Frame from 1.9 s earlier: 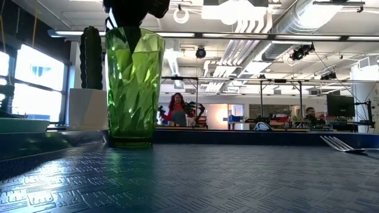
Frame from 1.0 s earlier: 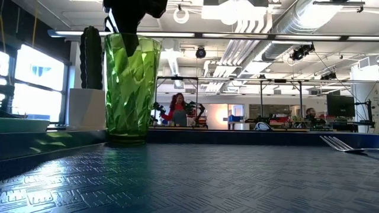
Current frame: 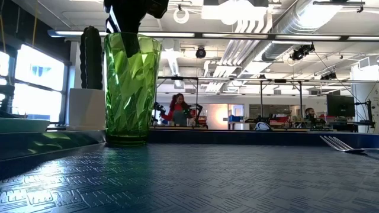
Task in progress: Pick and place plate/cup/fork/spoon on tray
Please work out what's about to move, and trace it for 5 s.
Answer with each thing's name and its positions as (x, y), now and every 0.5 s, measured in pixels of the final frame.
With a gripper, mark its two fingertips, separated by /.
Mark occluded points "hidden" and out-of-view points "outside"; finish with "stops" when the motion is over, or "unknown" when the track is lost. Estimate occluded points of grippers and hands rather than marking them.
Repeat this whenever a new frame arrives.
robot's left gripper: (132, 57)/(133, 55) (131, 57)/(134, 54) (143, 40)/(145, 35) (110, 17)/(110, 12) (78, 0)/outside (35, 32)/(25, 26) outside outside (8, 107)/outside (19, 108)/(6, 107) (21, 108)/(10, 105)

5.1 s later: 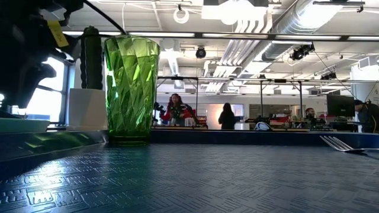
teal plate: (9, 125) (9, 125) (9, 125) (9, 125) (9, 125) (9, 125) (9, 125) (13, 125) (19, 124) (18, 122) (19, 91)
dark blue textured tray: (192, 170) (192, 170) (192, 170) (192, 170) (192, 170) (192, 170) (192, 170) (196, 170) (200, 170) stops
robot's left gripper: (22, 108)/(12, 105) (22, 116)/(10, 115) (28, 120)/(15, 119) (19, 113)/(9, 111) outside outside outside outside outside outside outside

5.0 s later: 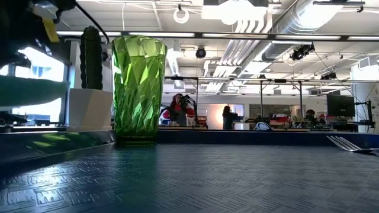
teal plate: (19, 91) (30, 12) hidden hidden hidden (179, 2) (220, 5) (224, 4) (222, 11) (233, 55) (243, 100)
robot's left gripper: outside outside outside outside outside (184, 5)/(184, 5) (190, 24)/(190, 24) (173, 20)/(173, 20) (155, 10)/(155, 10) (136, 17)/(136, 17) (128, 74)/(128, 74)
robot's right gripper: outside outside outside outside outside outside/(239, 1) stops

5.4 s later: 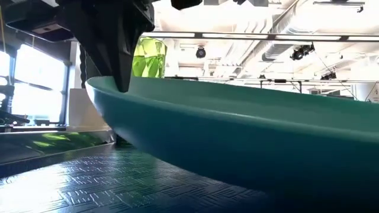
teal plate: (252, 135) (252, 135) (252, 136) (249, 128) (252, 140) stops
robot's left gripper: (121, 96)/(122, 96) (118, 99)/(118, 99) (117, 103)/(119, 103) (122, 102)/(124, 102) (117, 103)/(130, 101) (117, 57)/(130, 52) outside outside outside stops
robot's right gripper: (237, 1)/(240, 4) (237, 1)/(240, 3) (237, 1)/(239, 3) (237, 1)/(239, 3) (237, 1)/(239, 3) outside outside outside (319, 9)/(327, 12) outside outside

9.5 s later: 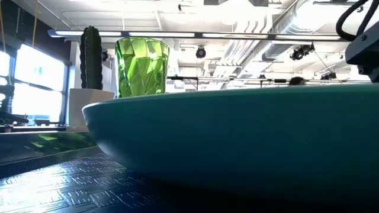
robot's right gripper: outside outside outside outside outside outside outside (371, 72)/outside outside outside outside

